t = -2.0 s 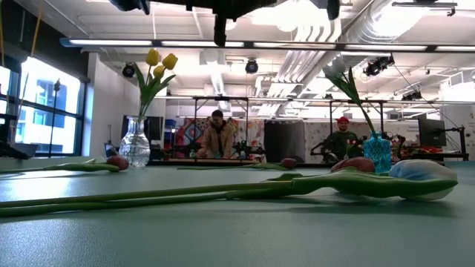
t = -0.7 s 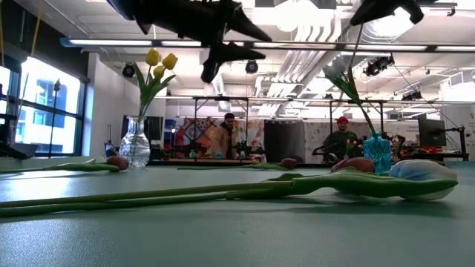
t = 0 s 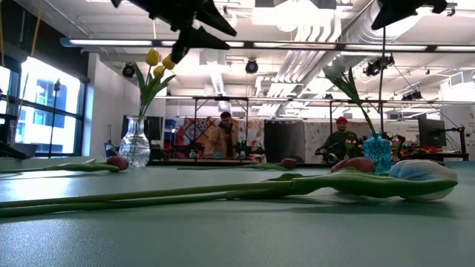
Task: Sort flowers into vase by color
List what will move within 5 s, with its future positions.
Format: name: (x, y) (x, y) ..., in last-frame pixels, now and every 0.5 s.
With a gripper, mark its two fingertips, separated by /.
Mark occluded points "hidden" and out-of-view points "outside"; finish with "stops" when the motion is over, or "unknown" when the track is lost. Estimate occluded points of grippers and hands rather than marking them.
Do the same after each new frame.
white tulip: (384, 46) (399, 43) (381, 59) (379, 71) (373, 82) (377, 90) (382, 97) (384, 99) stops
robot's left gripper: (231, 47)/(236, 36) (218, 49)/(224, 40) (217, 51)/(223, 42) (210, 61)/(215, 53) (208, 63)/(213, 56) (201, 73)/(206, 66) (201, 73)/(207, 66) (190, 79)/(197, 73) (145, 97)/(151, 94) (134, 109)/(141, 106) (214, 97)/(216, 87)
robot's right gripper: (374, 27)/(374, 27) (393, 32)/(393, 32) (378, 46)/(378, 46) (376, 59)/(376, 59) (363, 72)/(367, 72) (366, 59)/(382, 61) (371, 58)/(387, 59) (361, 40)/(376, 44) outside/(365, 9) outside/(353, 7) outside/(350, 8)

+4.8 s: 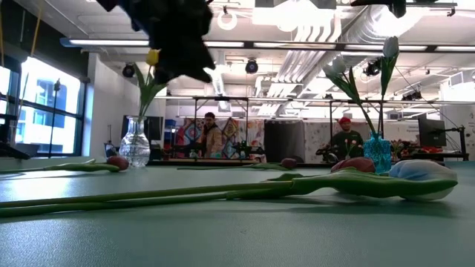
blue-tinged white tulip: (241, 188) (241, 188) (238, 193) (236, 192) (237, 189) (237, 186) (237, 186) (237, 186) (260, 99) (264, 56) (263, 40)
robot's left gripper: (209, 81)/(212, 71) (229, 109)/(228, 94) (295, 158)/(303, 146) (272, 202)/(279, 197) (282, 150)/(285, 145) (265, 169)/(271, 162) (266, 175)/(268, 170) (270, 197)/(274, 196) (303, 111)/(303, 111) (288, 52)/(288, 52) (281, 21)/(281, 20)
robot's right gripper: outside/(350, 6) outside/(348, 13) (343, 18)/(349, 32) (357, 21)/(362, 35) (366, 20)/(372, 33) (366, 20)/(373, 33) (366, 20)/(372, 33) (366, 19)/(373, 33) outside/(365, 16) outside/(359, 5) outside/(307, 1)

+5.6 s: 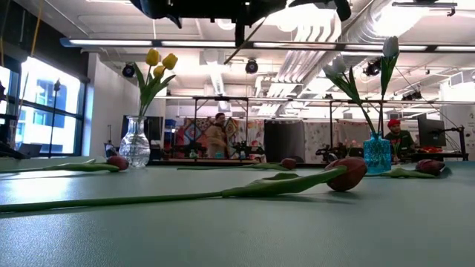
blue-tinged white tulip: (266, 19) (287, 22) (340, 29) (365, 44) (381, 49) (377, 60) (373, 74) (372, 63) (377, 71) (374, 85) (379, 101)
robot's left gripper: (286, 4)/(286, 4) (283, 20)/(285, 12) (260, 28)/(262, 17) (252, 43)/(256, 32) (249, 47)/(254, 38) (249, 47)/(254, 39) (246, 52)/(251, 44) (244, 55)/(249, 48) (244, 56)/(249, 48) (240, 59)/(246, 52) (232, 72)/(237, 67)
robot's right gripper: outside/(288, 6) (292, 5)/(293, 6) (336, 36)/(336, 36) (364, 40)/(364, 40) (379, 35)/(379, 35) (374, 38)/(374, 38) (373, 57)/(373, 57) (371, 45)/(371, 45) (376, 54)/(376, 54) (366, 60)/(374, 59) (364, 33)/(382, 34)

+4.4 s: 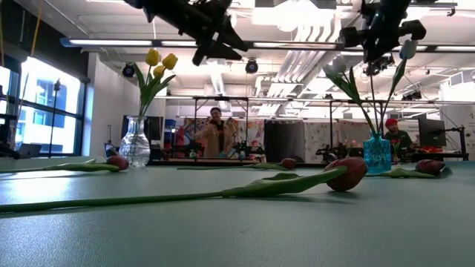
blue-tinged white tulip: (373, 82) (379, 101) stops
red tulip: (239, 165) (239, 165) (239, 165) (239, 165) (239, 165) (239, 165) (239, 165) (233, 166) (241, 128) hidden hidden
robot's left gripper: (242, 58)/(247, 51) (234, 68)/(239, 62) (234, 113)/(239, 110) (231, 157)/(236, 157) (235, 157)/(241, 157) (228, 161)/(233, 160) (227, 168)/(231, 167) (221, 171)/(221, 170) (227, 146)/(227, 146) (244, 47)/(244, 47) (252, 23)/(253, 23)
robot's right gripper: (366, 61)/(371, 61) (366, 39)/(384, 38) outside/(347, 7) (323, 3)/(330, 11) (311, 7)/(317, 14) (310, 4)/(315, 12) (310, 2)/(315, 11) (310, 2)/(315, 10) (318, 3)/(324, 13) (312, 24)/(321, 36) (283, 25)/(290, 45)

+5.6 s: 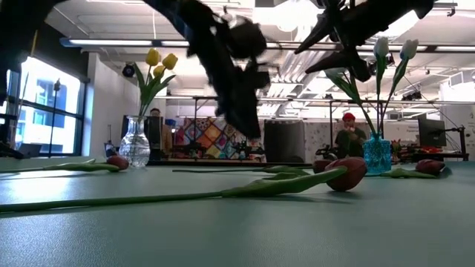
red tulip: (256, 170) (249, 170) (236, 169) (243, 89) (229, 4) (137, 0) (117, 4) (105, 9) (125, 36) (138, 27) (138, 27)
robot's left gripper: (252, 136)/(257, 135) (242, 180)/(246, 181) (243, 172)/(243, 172) (255, 97)/(255, 97) outside outside outside outside (135, 22)/(135, 22) (149, 13)/(149, 13) (150, 18)/(150, 17)
robot's right gripper: (295, 56)/(305, 72) (304, 64)/(315, 80) (304, 64)/(315, 80) (310, 71)/(320, 85) (307, 78)/(317, 89) (306, 74)/(317, 86) (296, 58)/(308, 73) (265, 89)/(278, 106) (229, 16)/(233, 38) outside/(152, 16) (135, 1)/(136, 3)

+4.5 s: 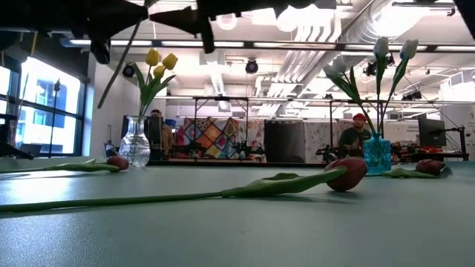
red tulip: (138, 27) (138, 27) (134, 27) (132, 27) (140, 31) (140, 31) (140, 33) (116, 6) hidden hidden hidden
robot's left gripper: (149, 13)/(149, 13) (150, 18)/(150, 17) (149, 22)/(146, 9) (139, 20)/(137, 14) (137, 9)/(136, 7) (156, 29)/(150, 10) (157, 25)/(157, 24) outside outside outside outside
robot's right gripper: outside/(152, 16) (135, 1)/(136, 3) (134, 3)/(134, 4) outside outside/(132, 3) outside/(131, 0) (135, 5)/(135, 6) outside/(174, 9) outside outside outside

